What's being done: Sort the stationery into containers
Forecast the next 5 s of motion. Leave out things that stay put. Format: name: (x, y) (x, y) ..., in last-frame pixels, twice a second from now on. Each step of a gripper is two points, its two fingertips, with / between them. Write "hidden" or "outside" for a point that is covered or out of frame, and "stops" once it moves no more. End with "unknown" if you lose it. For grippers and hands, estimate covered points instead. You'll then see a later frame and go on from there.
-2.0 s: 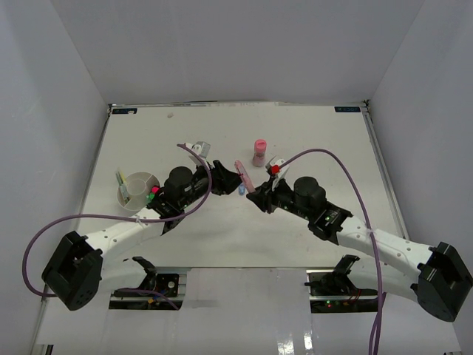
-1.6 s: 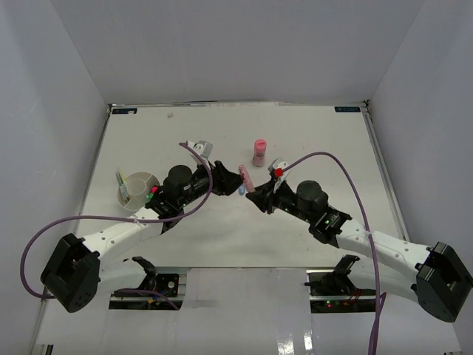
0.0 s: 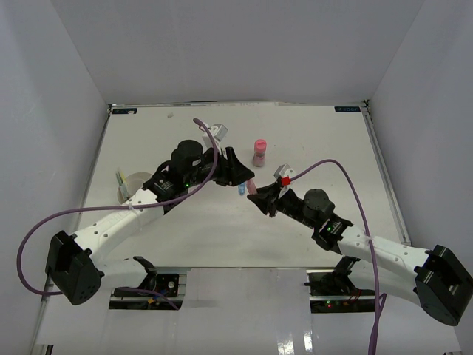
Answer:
pink stapler: (249, 182) (249, 184) (250, 189) (249, 189) (241, 180) (241, 175) (243, 175) (243, 177) stops
robot's left gripper: (244, 171)/(254, 174) (248, 174)/(252, 174) (248, 180)/(250, 180) (246, 181)/(248, 181) (235, 169)/(237, 168) (234, 161)/(236, 160) (236, 163)/(237, 162) stops
robot's right gripper: (247, 194)/(251, 190) (248, 194)/(251, 190) (250, 201)/(257, 192) (252, 201)/(261, 190) (256, 202)/(271, 186) (243, 202)/(252, 190) (241, 194)/(247, 185) (243, 191)/(246, 186) (246, 191)/(249, 187) stops

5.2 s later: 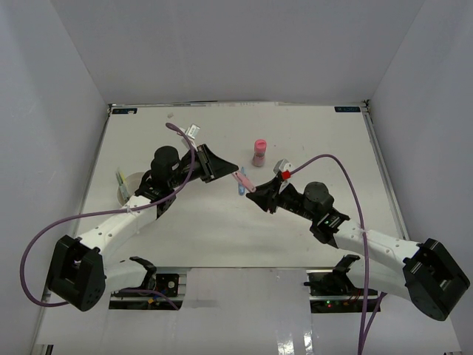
pink stapler: (244, 181) (244, 182) (245, 182) (246, 182) (247, 182) (248, 179) (248, 176) (248, 176) (249, 178) (250, 185) (249, 189)
robot's left gripper: (237, 168)/(238, 167) (239, 170)/(241, 170) (243, 174)/(245, 174) (247, 175)/(249, 175) (249, 175)/(251, 175) (249, 172)/(251, 172) (249, 168)/(251, 168) (250, 167)/(252, 167) (252, 168)/(255, 168) (256, 175)/(258, 175) (256, 180)/(258, 180)

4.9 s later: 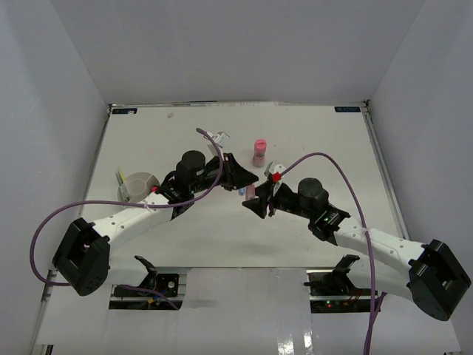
pink stapler: (250, 189) (248, 190) (240, 189) (235, 181) (230, 174) (228, 172) (226, 170) (225, 169) (228, 171) (242, 174) (245, 189)
robot's left gripper: (256, 179)/(258, 179) (254, 181)/(256, 182) (244, 180)/(246, 180) (239, 171)/(240, 171) (230, 160)/(231, 159) (226, 160)/(227, 159) (224, 157)/(225, 156) (225, 157)/(226, 157) (221, 164)/(227, 165) (221, 158)/(229, 166) (230, 180)/(234, 188)
robot's right gripper: (243, 200)/(249, 190) (242, 203)/(251, 188) (243, 197)/(255, 180) (241, 194)/(251, 181) (233, 183)/(240, 175) (231, 177)/(234, 171) (229, 178)/(232, 173) (229, 177)/(231, 175) (233, 178)/(234, 176) (249, 183)/(250, 181) (254, 195)/(254, 193)

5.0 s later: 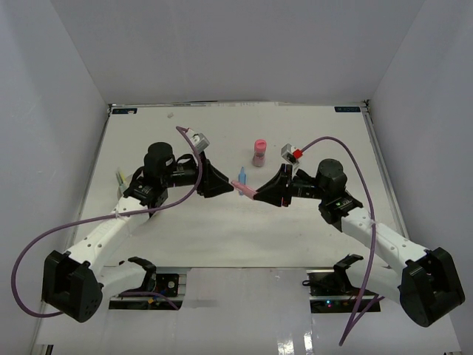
robot's left gripper: (229, 179)/(234, 187) (233, 186)/(234, 190) (233, 185)/(235, 191) (233, 186)/(235, 193) (234, 188)/(235, 193) (234, 190)/(234, 192) (233, 192)/(234, 194) (233, 189)/(233, 191) (233, 188)/(233, 190) stops

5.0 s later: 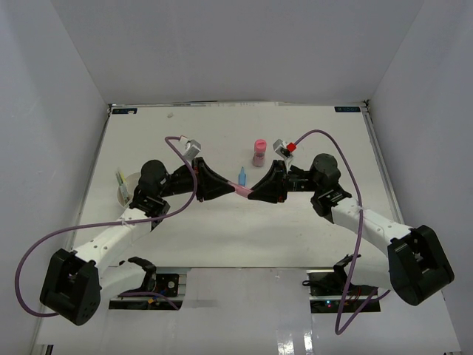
pink stapler: (241, 190) (244, 194) (240, 192) (181, 188) hidden hidden (143, 199) (143, 200) (143, 200) hidden hidden
robot's left gripper: (235, 187)/(235, 189) (239, 185)/(239, 187) (238, 189)/(239, 191) (182, 180)/(185, 179) (144, 187)/(148, 186) (131, 189)/(135, 188) (131, 190)/(145, 186) (141, 181)/(162, 175) (165, 166)/(184, 164) (177, 179)/(194, 180) (178, 179)/(197, 180)
robot's right gripper: (247, 195)/(247, 192) (246, 196)/(246, 191) (254, 202)/(256, 183) (259, 205)/(268, 190) (260, 209)/(270, 195) (260, 209)/(270, 195) (260, 209)/(270, 196) (260, 205)/(273, 193) (247, 191)/(265, 182) (234, 188)/(251, 182) (239, 188)/(250, 185)

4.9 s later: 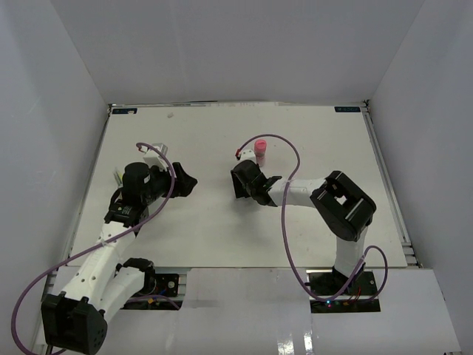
blue stapler: hidden hidden (239, 192) (239, 191) (233, 180) (225, 178) (224, 178) (225, 179) (226, 179) (230, 178) (242, 181)
robot's left gripper: (178, 179)/(196, 180) (180, 180)/(197, 181) (195, 186)/(210, 185) (211, 187)/(223, 184) (213, 197)/(223, 192) (219, 193)/(229, 188) (219, 186)/(228, 180) (219, 184)/(228, 179) (220, 184)/(230, 180) (219, 180)/(229, 178) (213, 182)/(227, 181)
robot's right gripper: (238, 188)/(250, 185) (244, 188)/(250, 187) (248, 198)/(253, 195) (242, 200)/(246, 196) (238, 190)/(243, 186) (229, 187)/(234, 182) (230, 190)/(235, 186) (230, 192)/(235, 188) (231, 191)/(235, 186) (232, 189)/(237, 184) (242, 189)/(247, 184)

